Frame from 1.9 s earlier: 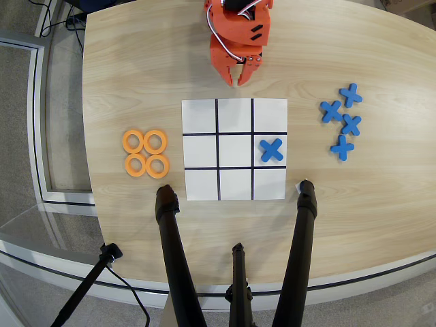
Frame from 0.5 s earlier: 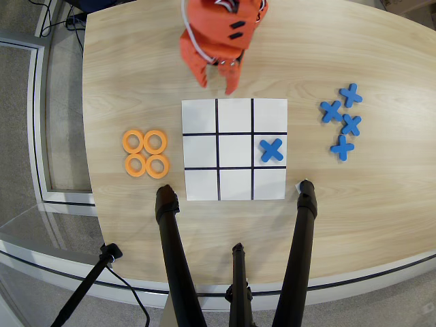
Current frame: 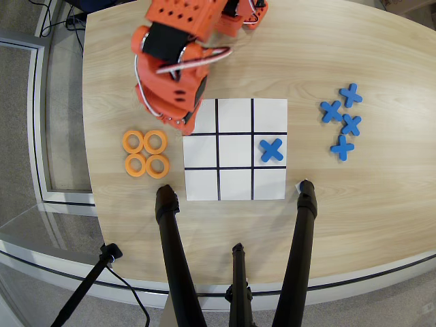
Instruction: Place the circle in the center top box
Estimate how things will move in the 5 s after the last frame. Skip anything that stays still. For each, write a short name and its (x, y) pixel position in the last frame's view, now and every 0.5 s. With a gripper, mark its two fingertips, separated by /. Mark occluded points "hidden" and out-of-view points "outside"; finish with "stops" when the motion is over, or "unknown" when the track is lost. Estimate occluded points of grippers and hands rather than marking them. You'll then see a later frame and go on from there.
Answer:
orange ring: (155, 142) (155, 142) (155, 142) (155, 142) (155, 142) hidden hidden hidden (162, 125) (190, 152) hidden
gripper: (172, 120)/(188, 129) (161, 136)/(174, 145) (162, 135)/(175, 144) (162, 136)/(175, 144) (162, 139)/(174, 147) (166, 131)/(179, 140) (172, 114)/(184, 122) (173, 107)/(175, 109) (169, 118)/(172, 119) (214, 163)/(217, 164) (249, 177)/(252, 178)

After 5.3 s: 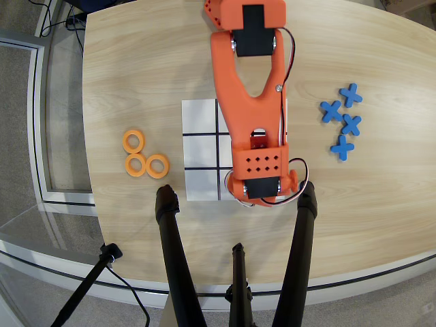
gripper: (247, 182)/(250, 182) (243, 182)/(245, 183) (241, 185)/(245, 186) (241, 182)/(252, 185) (231, 151)/(244, 156) (229, 107)/(242, 110) (228, 88)/(240, 89) (233, 77)/(234, 77) (230, 75)/(230, 75) (179, 47)/(179, 47) (171, 16)/(171, 16)

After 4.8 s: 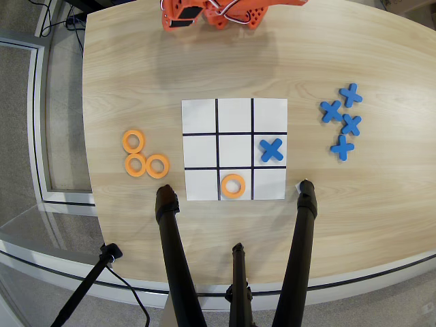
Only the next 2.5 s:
gripper: (171, 23)/(171, 23) (172, 12)/(172, 12) stops

